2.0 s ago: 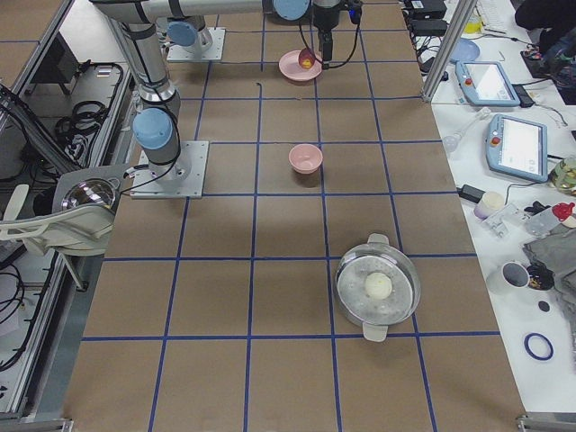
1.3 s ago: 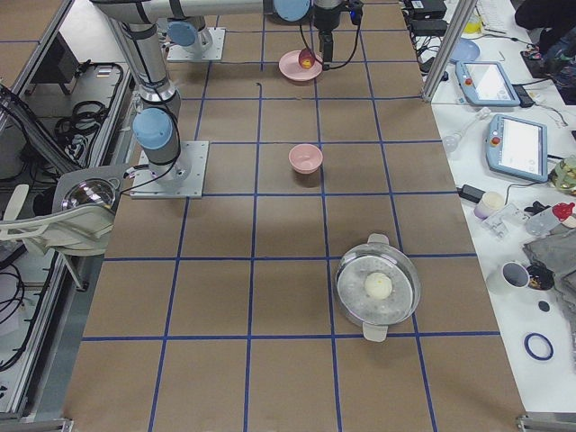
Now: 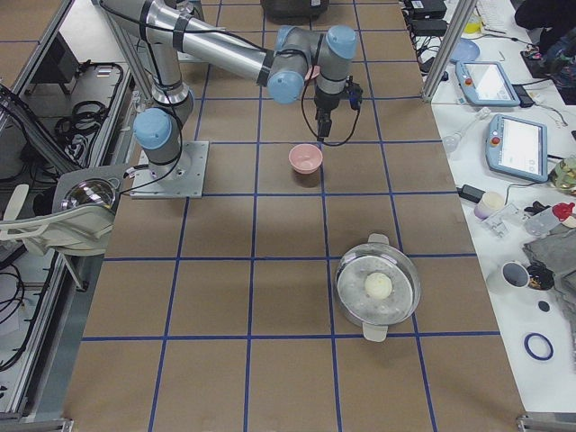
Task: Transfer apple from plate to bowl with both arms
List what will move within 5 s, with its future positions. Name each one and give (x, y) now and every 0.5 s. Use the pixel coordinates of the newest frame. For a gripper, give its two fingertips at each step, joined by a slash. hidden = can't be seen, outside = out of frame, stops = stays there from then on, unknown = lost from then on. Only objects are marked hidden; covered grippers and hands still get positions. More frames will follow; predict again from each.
red-yellow apple: hidden hidden (307, 58) (307, 58) hidden hidden hidden hidden (315, 47) (313, 59) (306, 78)
small pink bowl: (305, 158) (305, 158) (306, 157) (306, 151) (302, 136) (298, 122) (295, 112) stops
left gripper: outside outside outside outside outside outside (309, 61)/(309, 53) (312, 56)/(312, 48) (316, 50)/(316, 43) (313, 61)/(313, 54) (306, 81)/(306, 73)
right gripper: (320, 142)/(322, 136) (310, 161)/(311, 155) (304, 173)/(305, 167) (308, 165)/(308, 160) (305, 151)/(305, 145) (303, 137)/(303, 131) (304, 119)/(304, 113) (316, 90)/(316, 84) (328, 62)/(328, 56) stops

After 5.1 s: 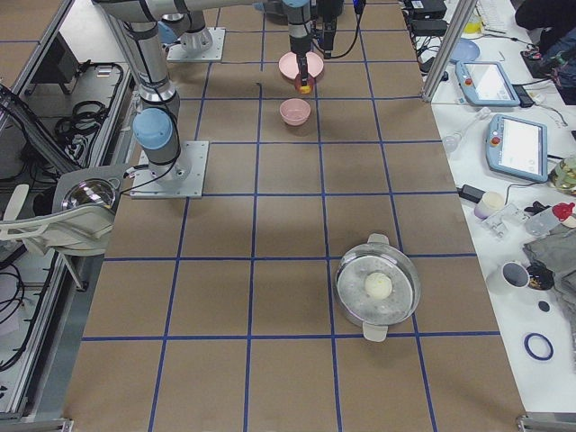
red-yellow apple: (304, 84) (300, 94) (296, 104) (294, 109) stops
left gripper: (304, 86)/(304, 79) (300, 96)/(300, 89) (296, 106)/(296, 100) (295, 108)/(295, 101) (299, 95)/(299, 87) (305, 72)/(305, 65) (308, 62)/(308, 55) outside outside outside outside

